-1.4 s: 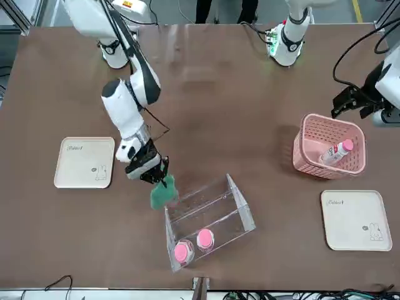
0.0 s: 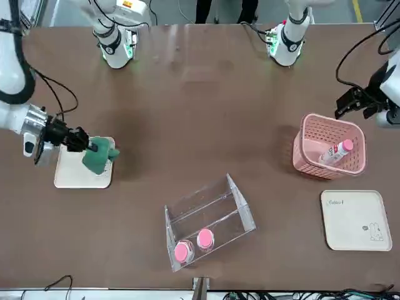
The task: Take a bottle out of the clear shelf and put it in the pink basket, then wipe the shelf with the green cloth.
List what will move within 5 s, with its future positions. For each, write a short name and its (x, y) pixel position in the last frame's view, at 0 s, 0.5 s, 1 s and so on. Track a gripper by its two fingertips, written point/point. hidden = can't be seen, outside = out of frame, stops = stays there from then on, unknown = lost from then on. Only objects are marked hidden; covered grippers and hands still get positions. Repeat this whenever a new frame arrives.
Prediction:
green cloth: (99, 156) (85, 150) (74, 148) (68, 148) (66, 149) (65, 152) (65, 156) stops
left gripper: (96, 151)/(97, 148) (81, 144)/(83, 141) (70, 142)/(71, 139) (63, 142)/(65, 139) (61, 144)/(63, 141) (60, 146)/(62, 143) (56, 149)/(61, 142) (50, 152)/(57, 140) (41, 158)/(51, 144) (46, 171)/(55, 160) (65, 164)/(67, 159)
right gripper: (336, 118)/(366, 118) (343, 123)/(372, 123) (344, 125)/(374, 124) (344, 125)/(374, 125) (343, 126)/(373, 126) stops

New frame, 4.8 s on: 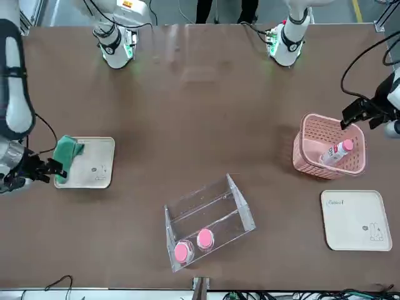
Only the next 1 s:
left gripper: (65, 177)/(67, 172) (64, 145)/(66, 141) (62, 121)/(64, 115)

